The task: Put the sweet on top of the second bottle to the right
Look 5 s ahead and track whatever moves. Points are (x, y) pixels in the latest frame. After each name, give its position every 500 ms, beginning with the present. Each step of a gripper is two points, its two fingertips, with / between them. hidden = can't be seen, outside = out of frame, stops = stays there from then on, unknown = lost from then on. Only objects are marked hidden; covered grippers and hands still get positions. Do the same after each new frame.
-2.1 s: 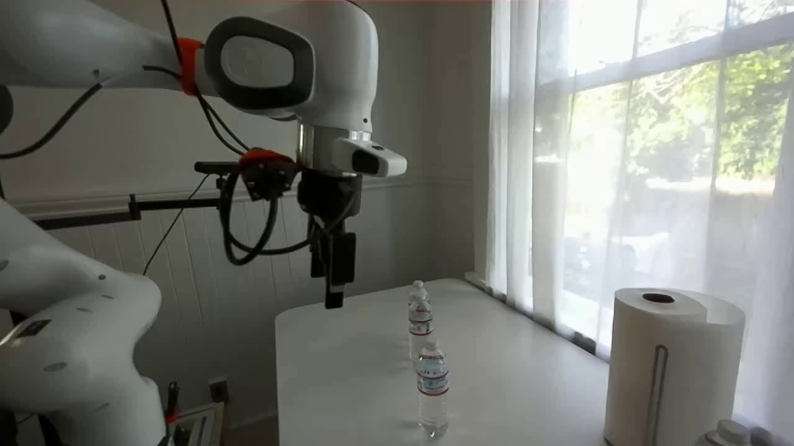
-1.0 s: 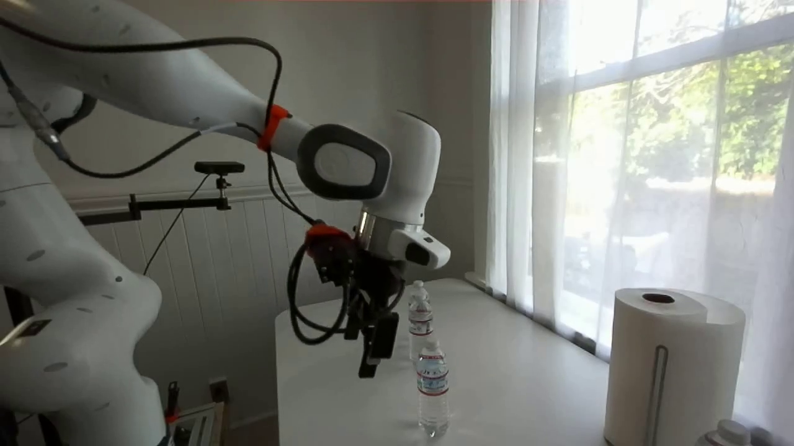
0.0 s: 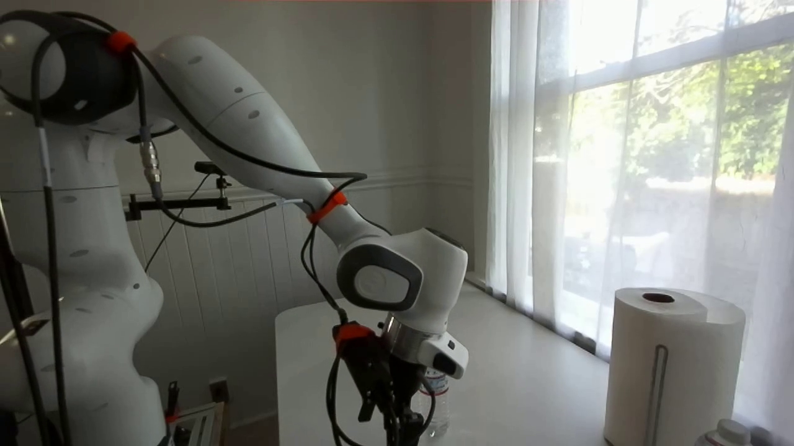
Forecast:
gripper: outside/(365, 424) outside/(375, 430) outside outside outside outside outside outside outside (450, 423)/(444, 419) (444, 346)/(438, 344)

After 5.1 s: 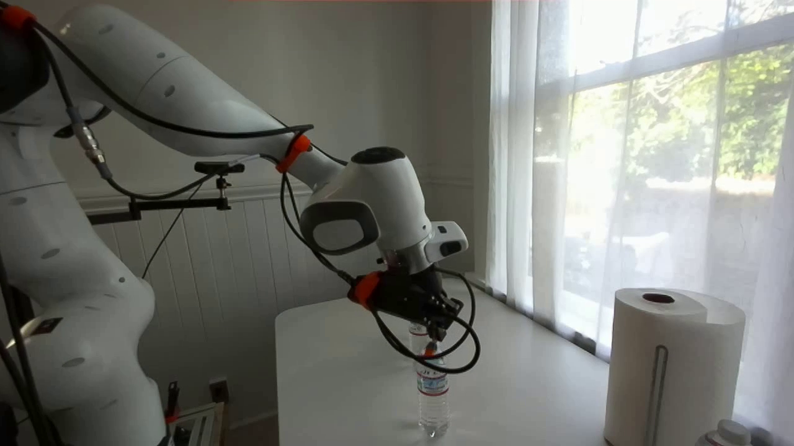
small wrapped sweet: (431, 349) (419, 346) (407, 343) hidden hidden hidden hidden hidden hidden hidden hidden
gripper: (441, 338)/(435, 336) (423, 329)/(417, 327) (416, 331)/(410, 329) (421, 313)/(415, 312) (422, 312)/(415, 311) (427, 313)/(421, 313) (430, 317)/(423, 316) (422, 315)/(416, 315) (426, 315)/(419, 315) stops

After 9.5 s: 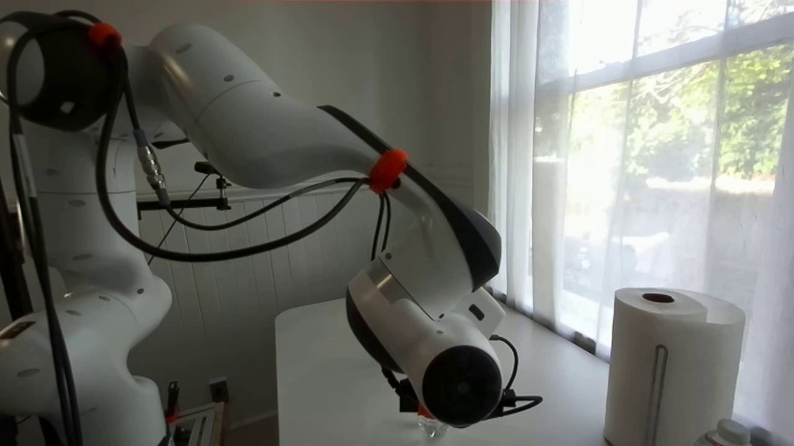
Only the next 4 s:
gripper: (433, 320)/(426, 320) (433, 320)/(426, 320) (433, 320)/(427, 320) (432, 320)/(425, 320) (431, 320)/(424, 320) (442, 320)/(415, 320) (452, 321)/(407, 320) (451, 320)/(405, 319) (441, 302)/(395, 301)

